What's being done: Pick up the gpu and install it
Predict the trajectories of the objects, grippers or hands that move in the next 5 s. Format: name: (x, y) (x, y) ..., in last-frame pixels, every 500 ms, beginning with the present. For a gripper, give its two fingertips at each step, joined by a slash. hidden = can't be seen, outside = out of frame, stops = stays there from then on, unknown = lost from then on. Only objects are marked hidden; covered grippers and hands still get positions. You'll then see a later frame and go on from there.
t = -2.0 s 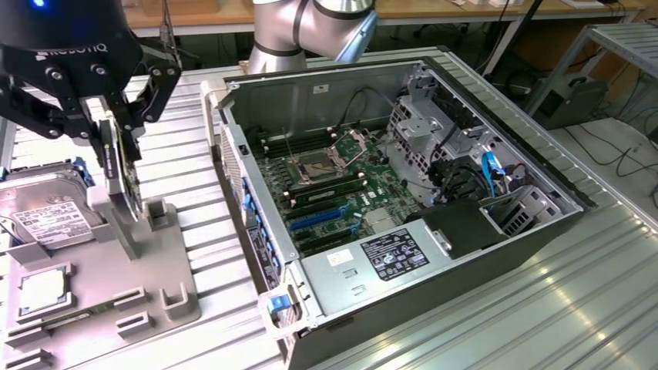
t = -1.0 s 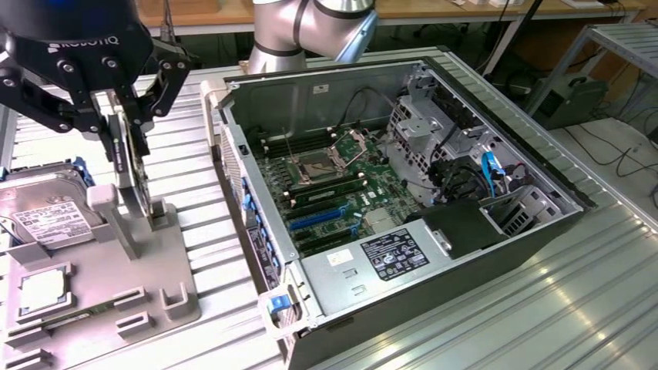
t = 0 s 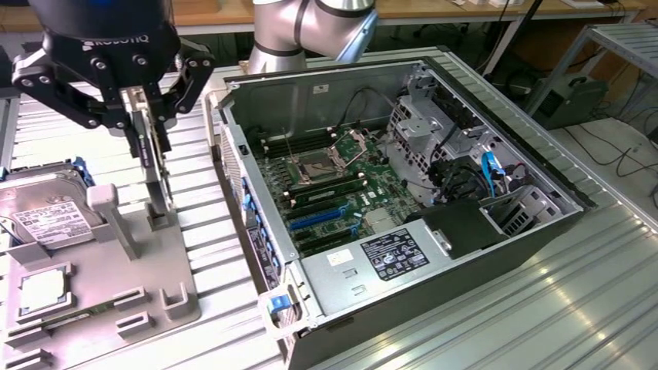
graphics card: (150, 152) (160, 150) (171, 147) (183, 145) (196, 143) (208, 140) (222, 138) (227, 137) (235, 135) (243, 133) (254, 131)
gripper: (163, 146)/(142, 150) (173, 144)/(152, 148) (183, 142)/(163, 146) (194, 140)/(174, 144) (204, 138)/(185, 142) (215, 137)/(196, 140) (226, 135)/(207, 138) (231, 134)/(213, 137) (237, 133)/(219, 136) (247, 131)/(229, 134) (257, 130)/(239, 132)

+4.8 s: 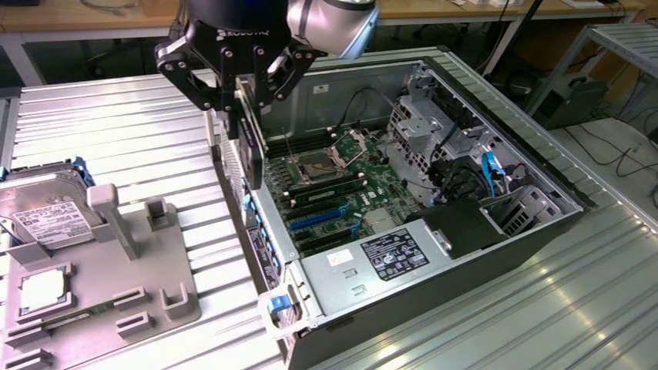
graphics card: (250, 132) (261, 130) (273, 129) (284, 127) (296, 125) (307, 123) (317, 121) (328, 120) (338, 118) (347, 116) (356, 114)
gripper: (253, 130)/(235, 133) (262, 129)/(245, 131) (273, 127)/(256, 129) (283, 125)/(266, 127) (295, 123)/(279, 125) (305, 121)/(290, 123) (312, 119)/(297, 122) (325, 117)/(310, 119) (336, 115)/(321, 118) (346, 113)/(331, 116) (354, 112)/(340, 114)

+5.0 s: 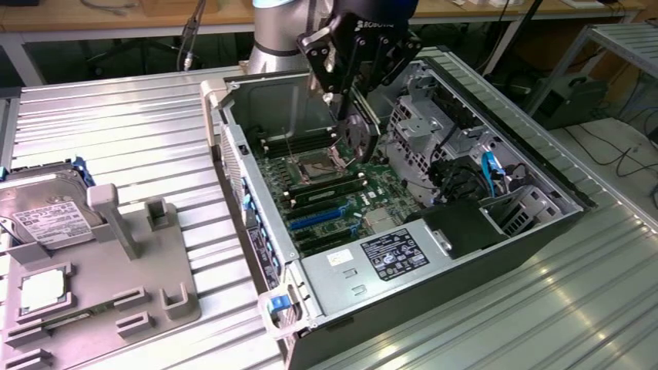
graphics card: (356, 114) (364, 113) (374, 110) (385, 108) (391, 106) stops
gripper: (354, 112)/(340, 114) (362, 110)/(348, 113) (374, 108)/(361, 110) (382, 107)/(370, 109) (390, 105)/(377, 107) stops

